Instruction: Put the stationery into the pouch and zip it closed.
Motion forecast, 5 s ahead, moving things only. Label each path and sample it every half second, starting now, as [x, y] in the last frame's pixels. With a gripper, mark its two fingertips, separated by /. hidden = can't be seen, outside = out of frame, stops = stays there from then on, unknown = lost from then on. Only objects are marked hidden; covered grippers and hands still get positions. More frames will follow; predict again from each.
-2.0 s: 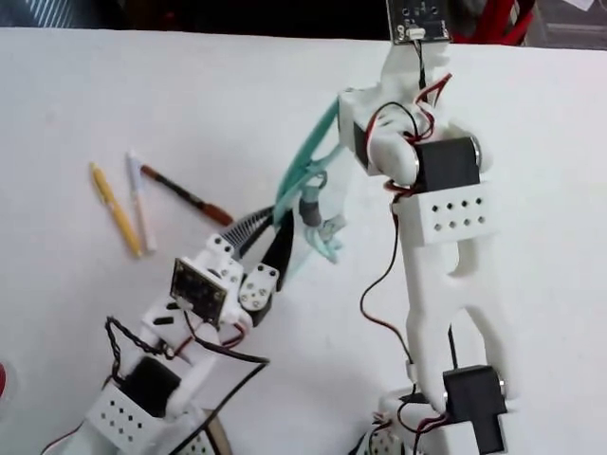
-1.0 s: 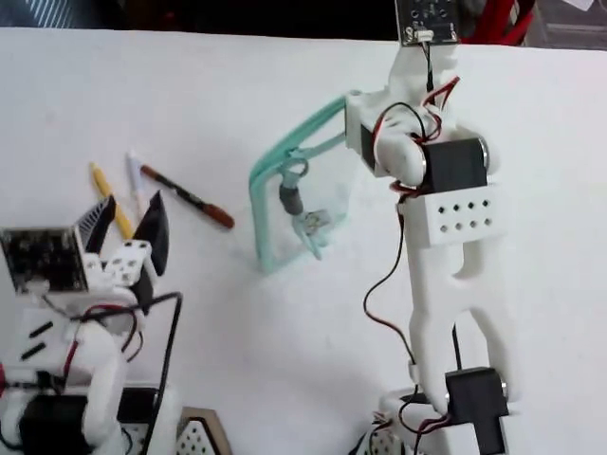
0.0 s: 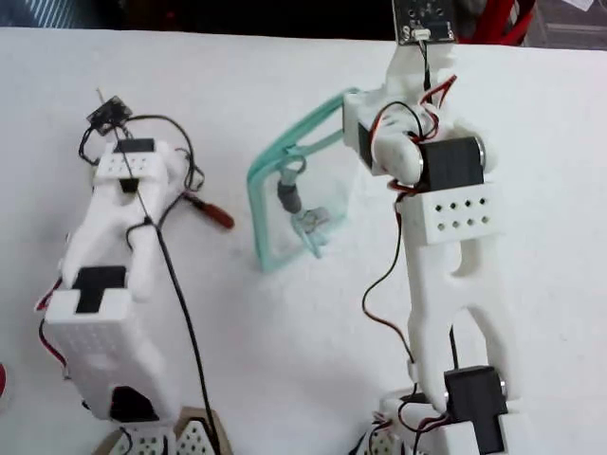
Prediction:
clear pouch with teal zipper: [302, 183] [302, 183] [302, 183] [302, 183] [302, 183] [302, 183] [304, 181] [310, 174] stops
brown and black pen: [187, 196] [187, 196] [179, 192] [211, 93] [215, 81] [253, 67] [305, 61] [320, 119] hidden hidden hidden
left gripper: [154, 193]/[188, 180] [163, 193]/[183, 182] [168, 187]/[177, 180] [203, 82]/[214, 80] [205, 63]/[221, 63] [242, 47]/[261, 50] [299, 63]/[318, 65] [311, 101]/[340, 109] [251, 87]/[290, 92] [181, 158]/[216, 156] [126, 215]/[158, 207]
right gripper: [354, 116]/[362, 113] [354, 116]/[362, 113] [354, 116]/[362, 113] [354, 116]/[362, 113] [354, 116]/[363, 113] [354, 116]/[363, 113] [360, 114]/[369, 111] [370, 111]/[378, 108] stops

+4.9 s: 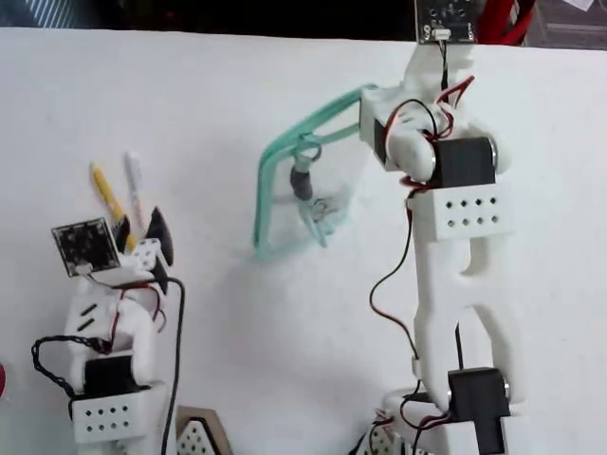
left gripper: [125, 215]/[157, 207] [122, 215]/[153, 207] [110, 213]/[143, 204] [99, 208]/[132, 200] [101, 193]/[134, 185] [112, 193]/[144, 184] [118, 192]/[147, 183] [122, 189]/[149, 181] [133, 186]/[157, 179] [124, 180]/[153, 172] [119, 179]/[149, 169]

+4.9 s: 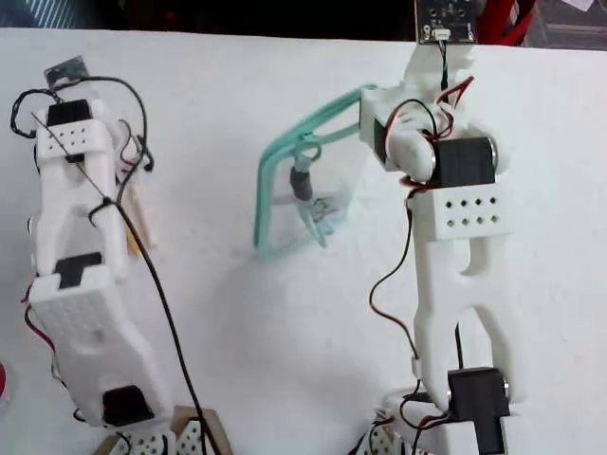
clear pouch with teal zipper: [310, 173] [310, 173] [310, 173] [311, 173] [311, 173] [313, 173] [323, 171] [321, 171] stops
white pen: [139, 202] [139, 202] hidden [155, 93] [212, 73] [299, 50] [345, 68] [341, 92] hidden hidden hidden
left gripper: [118, 175]/[149, 166] [123, 191]/[150, 182] [131, 181]/[144, 177] [140, 125]/[155, 122] [202, 63]/[223, 62] [288, 30]/[314, 33] [337, 61]/[359, 66] [333, 88]/[355, 94] [276, 98]/[322, 105] [68, 145]/[114, 136] [65, 180]/[107, 170]
right gripper: [370, 111]/[378, 108] [370, 111]/[378, 108] [370, 111]/[378, 108] [371, 111]/[380, 108] [372, 111]/[380, 108] [374, 111]/[382, 108] [383, 109]/[392, 106] stops

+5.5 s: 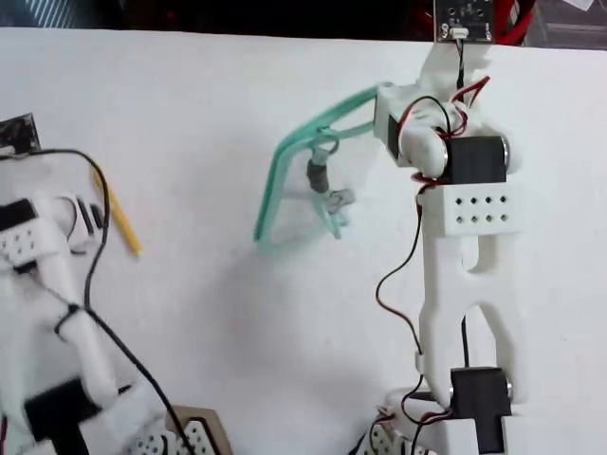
yellow pen: [116, 209] [116, 209] [116, 209] [116, 209] [100, 185] [80, 165] [61, 192] [51, 191] [143, 130] [291, 80] [322, 90]
left gripper: [63, 215]/[100, 204] [70, 210]/[102, 198] [85, 209]/[111, 198] [101, 209]/[121, 201] [91, 184]/[106, 177] [73, 165]/[86, 159] [53, 196]/[75, 192] [45, 196]/[71, 195] [137, 130]/[162, 133] [279, 76]/[304, 86] [309, 89]/[334, 101]

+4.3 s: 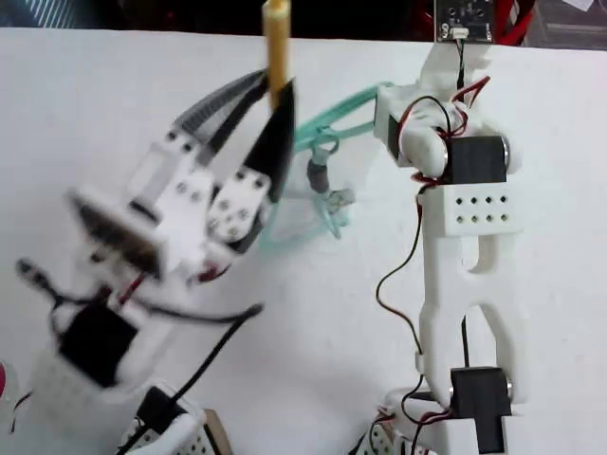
yellow pen: [279, 76] [310, 86] [341, 96] [345, 144] hidden hidden hidden [320, 174] [318, 174] [317, 174] hidden
left gripper: [267, 70]/[292, 80] [297, 84]/[322, 95] [327, 97]/[352, 110] [326, 118]/[365, 131] [231, 147]/[278, 157] [263, 160]/[306, 177] [269, 150]/[293, 159] [273, 146]/[285, 151] [272, 153]/[283, 157] [271, 155]/[283, 160] [269, 155]/[279, 160]
right gripper: [383, 109]/[392, 106] [383, 109]/[392, 106] [383, 109]/[392, 106] [382, 109]/[391, 106] [383, 109]/[392, 106] [383, 109]/[392, 106] [376, 109]/[385, 106] [365, 112]/[382, 105] [347, 118]/[387, 103] [318, 156]/[366, 129] [284, 187]/[331, 156]

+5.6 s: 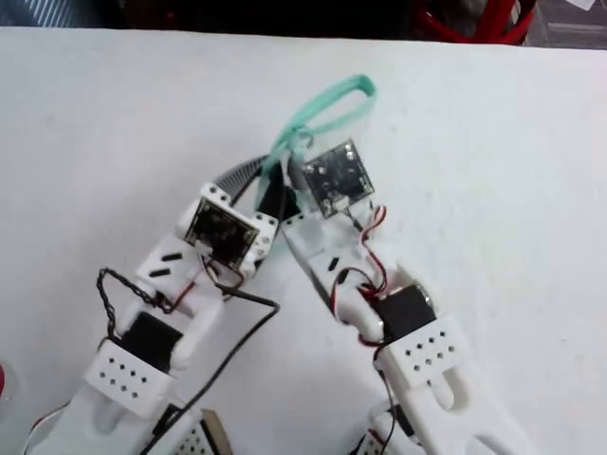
clear pouch with teal zipper: [311, 165] [311, 164] [311, 164] [311, 164] [312, 165] [314, 167] [315, 169] [319, 168] [327, 165] [332, 164] [340, 164]
brown and black pen: hidden hidden hidden hidden hidden hidden [310, 198] [313, 198] [316, 199] [320, 198] [328, 194]
yellow pen: hidden hidden hidden hidden hidden hidden [320, 173] [320, 173] [324, 174] [328, 175] [337, 175]
left gripper: [269, 155]/[280, 161] [270, 155]/[281, 161] [271, 156]/[282, 162] [271, 156]/[281, 162] [271, 157]/[281, 162] [273, 157]/[283, 162] [274, 157]/[285, 162] [278, 159]/[288, 163] [281, 160]/[292, 165] [283, 163]/[294, 168] [286, 169]/[296, 175]
right gripper: [285, 186]/[335, 155] [291, 168]/[343, 143] [298, 169]/[353, 145] [292, 168]/[344, 143] [303, 152]/[347, 131] [324, 125]/[356, 111] [345, 98]/[365, 91] [378, 84]/[393, 81] [417, 76]/[434, 74] [436, 69]/[454, 68] [464, 58]/[486, 59]

